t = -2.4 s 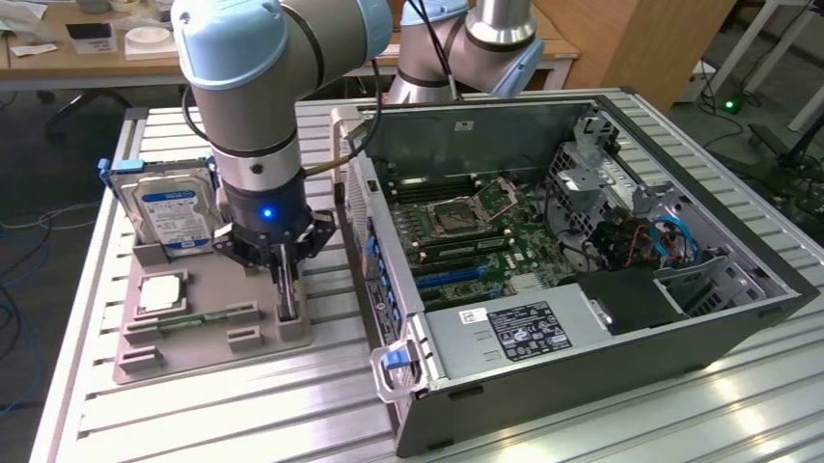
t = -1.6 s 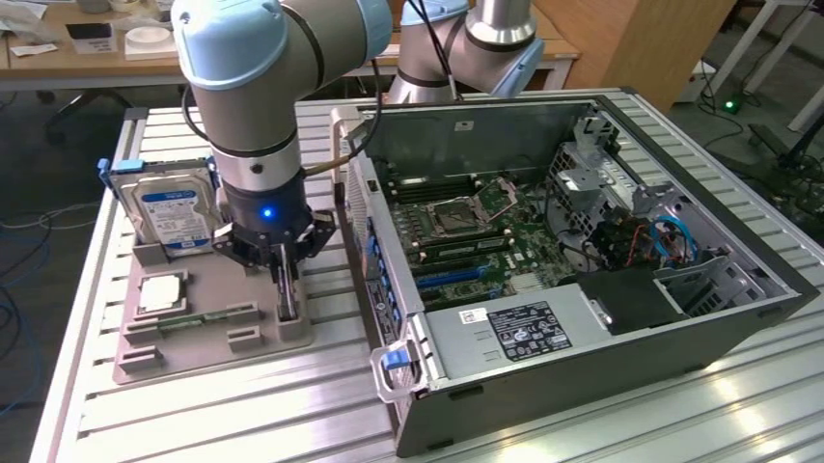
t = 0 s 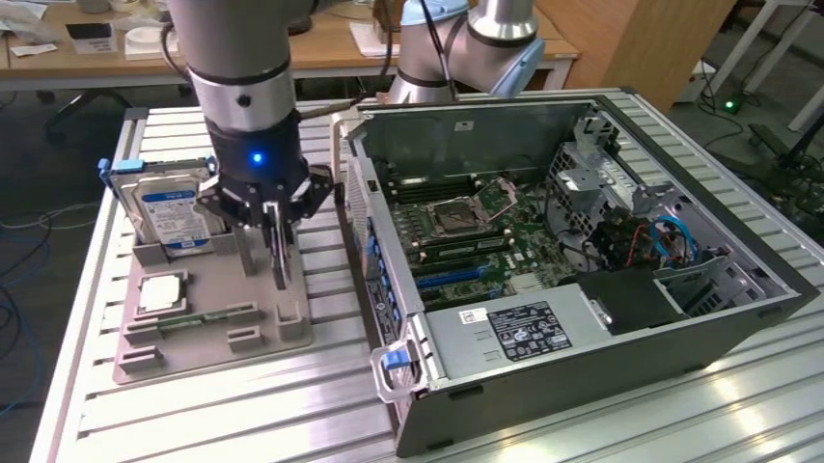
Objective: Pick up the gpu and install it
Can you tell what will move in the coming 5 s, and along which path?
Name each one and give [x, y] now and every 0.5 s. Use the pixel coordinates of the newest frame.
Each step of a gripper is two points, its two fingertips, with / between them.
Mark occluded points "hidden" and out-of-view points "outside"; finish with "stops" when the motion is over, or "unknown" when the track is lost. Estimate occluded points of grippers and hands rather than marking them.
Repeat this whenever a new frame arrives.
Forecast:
graphics card: [277, 237] [274, 222] [272, 208] [270, 193] [267, 176] [266, 160] [279, 152] [292, 144] [305, 136] [320, 130] [344, 128]
gripper: [288, 240]/[271, 243] [286, 227]/[269, 229] [284, 213]/[266, 215] [281, 198]/[263, 200] [279, 181]/[260, 183] [276, 163]/[256, 165] [273, 144]/[253, 146] [282, 141]/[262, 143] [306, 139]/[286, 140] [330, 136]/[310, 138] [353, 134]/[334, 136]

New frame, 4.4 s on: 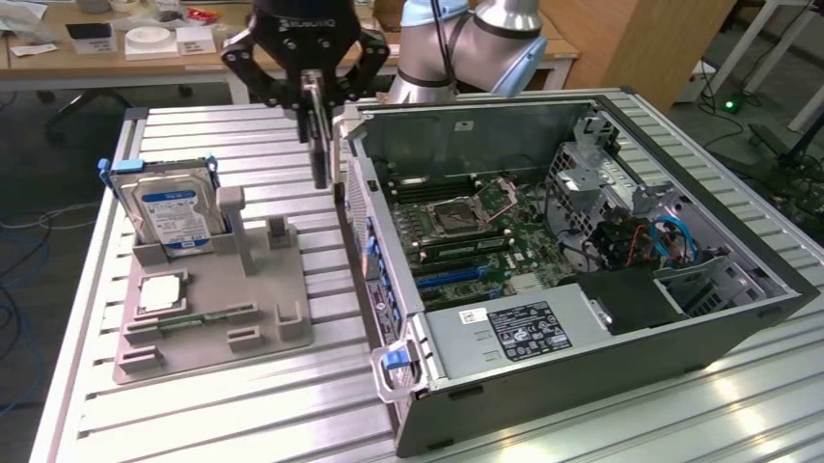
graphics card: [315, 130] [339, 128] [363, 127] [387, 126] [410, 124] [432, 123] [453, 122] [474, 121] [495, 120] [514, 119] [532, 118]
gripper: [325, 137]/[306, 138] [348, 135]/[329, 136] [371, 133]/[352, 134] [392, 131]/[374, 133] [414, 129]/[396, 131] [434, 128]/[417, 129] [454, 126]/[438, 127] [474, 124]/[458, 126] [492, 123]/[477, 124] [511, 121]/[495, 123] [528, 120]/[513, 121]

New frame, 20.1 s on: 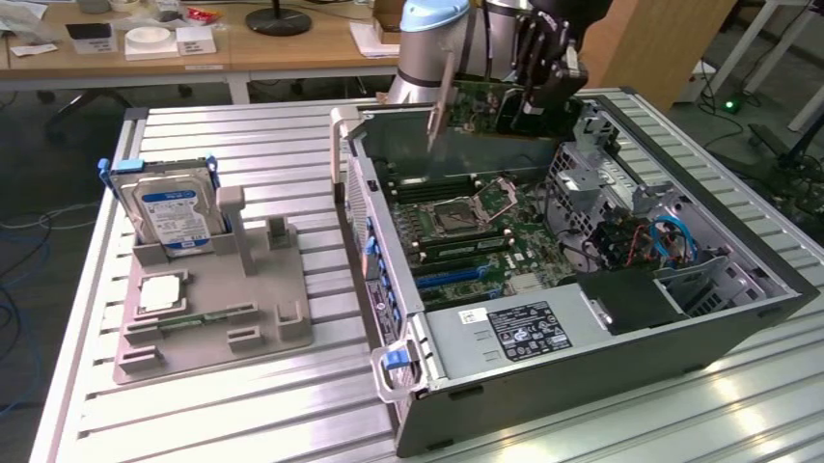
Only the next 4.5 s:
graphics card: [506, 109] [507, 111] [507, 113] [508, 115] [508, 116] [508, 119] [507, 122] [506, 126] [505, 129] [505, 132]
gripper: [515, 118]/[519, 128] [514, 118]/[519, 128] [513, 119]/[520, 129] [512, 120]/[520, 130] [514, 121]/[522, 131] [514, 126]/[521, 136] [513, 130]/[520, 140] [512, 134]/[518, 144] [510, 139]/[516, 149] [511, 141]/[517, 151]

